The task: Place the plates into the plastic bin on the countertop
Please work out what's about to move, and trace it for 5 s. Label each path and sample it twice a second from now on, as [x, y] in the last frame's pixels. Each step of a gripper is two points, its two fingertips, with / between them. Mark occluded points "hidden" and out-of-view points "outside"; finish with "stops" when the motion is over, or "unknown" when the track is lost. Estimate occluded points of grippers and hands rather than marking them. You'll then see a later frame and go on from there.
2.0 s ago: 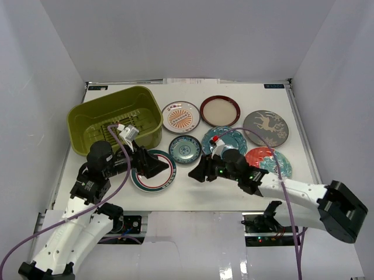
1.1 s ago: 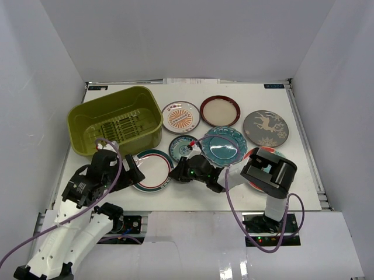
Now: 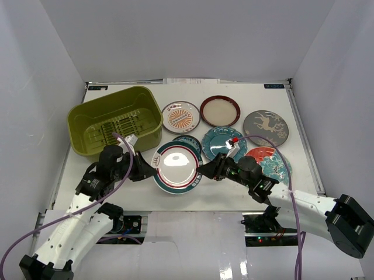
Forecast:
white plate with green and red rim: [177, 167] [157, 108] [112, 109] [119, 129] [121, 132] stops
small blue patterned plate: [185, 150] [185, 150] [185, 150] [185, 150] [185, 150] [183, 155] [185, 158] [184, 170] [182, 160] [147, 107] [122, 127]
robot's left gripper: [156, 171]/[157, 171] [146, 113]/[146, 113] [103, 124]/[103, 123] [105, 139]/[109, 135] [100, 140]/[112, 127] [132, 126]/[145, 123] [153, 166]/[162, 163] [167, 167]/[169, 166] [169, 156]/[169, 156] [126, 111]/[126, 111] [110, 132]/[110, 132]
robot's right gripper: [196, 169]/[199, 169] [200, 164]/[206, 161] [202, 169]/[212, 166] [198, 163]/[210, 162] [194, 157]/[202, 160] [196, 157]/[196, 157] [202, 160]/[202, 160] [200, 169]/[200, 169] [198, 168]/[203, 167] [209, 164]/[216, 162] [210, 168]/[218, 166]

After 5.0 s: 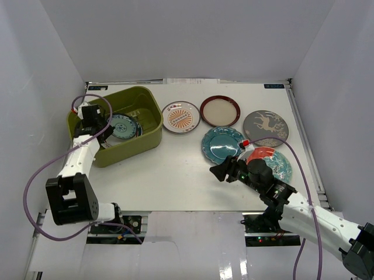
teal scalloped plate: [224, 146] [224, 146] [224, 146] [224, 146] [224, 146] [218, 150] [202, 158] [167, 130] [136, 110] [128, 122] [125, 129]
robot's left gripper: [110, 131]/[110, 131] [106, 133]/[119, 122] [125, 111]/[140, 107] [187, 156]/[199, 154] [200, 152]/[210, 149] [203, 151]/[204, 150] [183, 156]/[185, 155] [156, 127]/[157, 126] [104, 107]/[105, 105] [108, 120]/[108, 118] [106, 132]/[112, 123]
robot's right gripper: [210, 168]/[218, 166] [214, 165]/[222, 164] [225, 161]/[230, 162] [238, 152]/[240, 153] [234, 154]/[237, 154] [232, 156]/[236, 156] [222, 161]/[236, 163] [221, 159]/[234, 158] [219, 162]/[232, 161] [216, 162]/[229, 160] [215, 163]/[227, 161]

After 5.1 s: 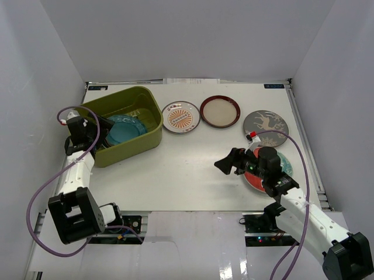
red plate with teal flower: [268, 170] [268, 170] [268, 170] [268, 170] [266, 172] [235, 171] [169, 112] [127, 117] [119, 126] [122, 129] [124, 128]
robot's left gripper: [104, 135]/[113, 121] [94, 134]/[106, 120] [156, 124]/[170, 122] [224, 164]/[237, 166] [250, 163]/[250, 163] [216, 168]/[216, 168] [137, 108]/[137, 108] [106, 125]/[106, 125] [103, 133]/[103, 133] [101, 139]/[110, 125] [95, 132]/[109, 119]
robot's right gripper: [215, 163]/[227, 161] [219, 157]/[230, 156] [239, 136]/[241, 136] [255, 130]/[261, 130] [255, 136]/[261, 136] [254, 137]/[260, 137] [243, 143]/[249, 142] [236, 149]/[242, 148] [231, 153]/[237, 152] [226, 157]/[232, 157] [233, 147]/[246, 153]

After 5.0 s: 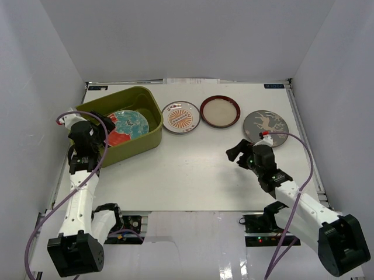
grey reindeer plate: [266, 129] [266, 129] [265, 126] [261, 119] [230, 123] [222, 126] [183, 115] [152, 119] [122, 123] [125, 126] [125, 126]
robot's left gripper: [96, 132]/[109, 119] [124, 124]/[141, 121] [159, 139]/[169, 146] [185, 139]/[194, 143] [193, 134]/[204, 134] [202, 129]/[203, 129] [169, 123]/[170, 123] [112, 116]/[112, 116] [110, 133]/[110, 133] [99, 141]/[112, 128] [96, 135]/[112, 123]
robot's right gripper: [228, 151]/[240, 156] [274, 141]/[281, 153] [272, 140]/[272, 141] [277, 129]/[277, 129] [250, 132]/[250, 132] [240, 137]/[240, 137] [232, 135]/[235, 139] [230, 139]/[234, 142] [228, 141]/[233, 144] [229, 134]/[236, 140] [229, 118]/[235, 124]

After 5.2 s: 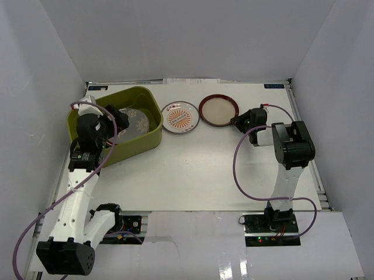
cream plate with dark red rim: [219, 110] [221, 117] [216, 116] [188, 119] [131, 109] [117, 122] [121, 123] stops
white plate with orange sunburst: [179, 117] [179, 117] [179, 117] [179, 117] [179, 117] [179, 117] [179, 117] [185, 119] [207, 127] [209, 127] [177, 114]
robot's left gripper: [108, 123]/[125, 114] [150, 114]/[162, 112] [187, 129]/[198, 129] [191, 130]/[194, 130] [109, 117]/[112, 114] [110, 132]/[112, 129] [97, 141]/[110, 127] [87, 138]/[103, 124] [149, 121]/[162, 118] [179, 133]/[193, 133] [179, 126]/[179, 126]
robot's right gripper: [232, 120]/[233, 120] [247, 123]/[247, 123] [234, 122]/[234, 122] [228, 128]/[232, 130] [226, 131]/[231, 133] [214, 129]/[223, 132] [196, 123]/[206, 128] [192, 118]/[195, 119] [226, 128]/[227, 128] [229, 128]/[229, 128] [225, 133]/[229, 135]

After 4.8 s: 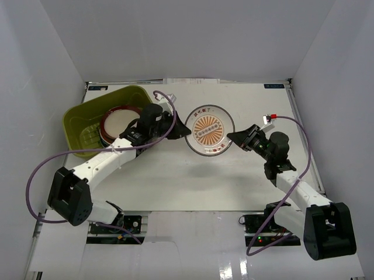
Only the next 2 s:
white plate with orange sunburst: [210, 130] [136, 94] [119, 117] [123, 121] [124, 121]
robot's left gripper: [189, 131]/[189, 131] [129, 107]/[129, 107] [109, 127]/[109, 126] [93, 126]/[108, 113] [137, 125]/[151, 129]
robot's right gripper: [227, 134]/[228, 134] [224, 133]/[229, 135] [222, 137]/[227, 139] [221, 139]/[229, 142] [238, 120]/[253, 118]

